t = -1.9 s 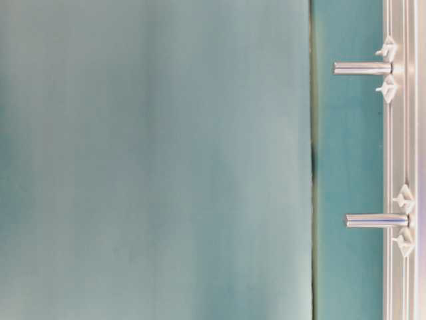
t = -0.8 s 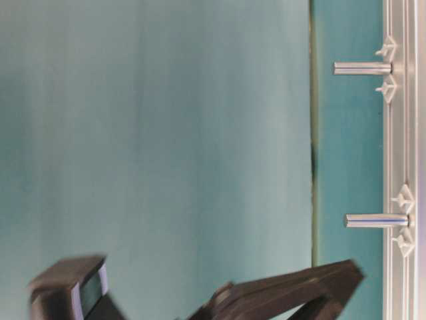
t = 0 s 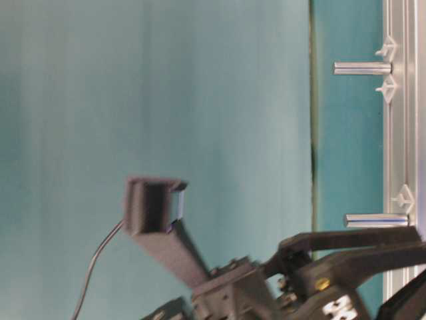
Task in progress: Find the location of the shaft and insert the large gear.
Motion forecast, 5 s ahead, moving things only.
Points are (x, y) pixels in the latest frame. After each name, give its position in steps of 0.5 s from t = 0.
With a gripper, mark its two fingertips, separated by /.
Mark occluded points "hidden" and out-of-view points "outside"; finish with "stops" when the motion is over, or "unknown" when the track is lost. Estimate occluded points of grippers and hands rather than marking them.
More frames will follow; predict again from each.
large blue gear: hidden hidden hidden hidden hidden hidden hidden hidden (417, 205) (354, 133) (326, 78)
robot's left gripper: (404, 232)/outside outside outside outside outside outside outside outside (386, 201)/outside (262, 127)/(284, 126) (296, 78)/(328, 71)

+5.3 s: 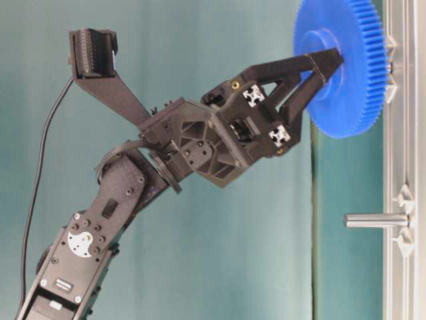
large blue gear: (340, 61) (341, 58) (338, 58) (335, 61) (336, 64) (334, 71) (333, 72) (333, 67) stops
robot's left gripper: (296, 67)/(327, 56) (300, 65)/(331, 54) (291, 65)/(320, 54) (295, 66)/(322, 53) (309, 89)/(338, 80) (309, 100)/(336, 92) (292, 78)/(319, 66) (288, 55)/(315, 39) (295, 71)/(322, 58) (293, 74)/(324, 59) (293, 80)/(325, 67)

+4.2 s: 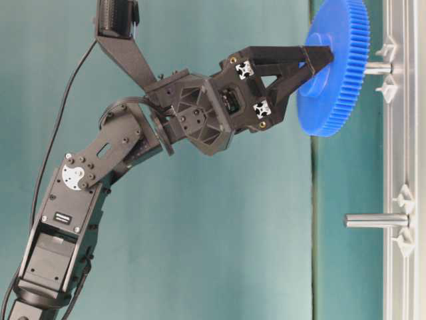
large blue gear: (333, 65) (333, 65) (333, 65) (333, 66) (333, 67) (334, 67) (337, 61) (336, 57) (333, 64) (356, 67) (378, 67)
robot's left gripper: (294, 73)/(323, 60) (293, 78)/(325, 64) (298, 85)/(331, 73) (307, 97)/(342, 88) (292, 97)/(322, 88) (271, 69)/(297, 54) (299, 63)/(332, 49) (295, 95)/(324, 86) (300, 118)/(329, 114) (275, 88)/(300, 77) (248, 72)/(269, 56)

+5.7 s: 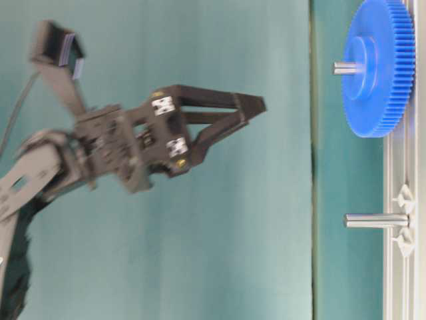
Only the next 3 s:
robot's left gripper: (240, 112)/(256, 97) (209, 137)/(214, 120) (192, 158)/(192, 147) (186, 175)/(185, 168) (171, 185)/(165, 183) (173, 198)/(167, 203) (168, 194)/(161, 197)

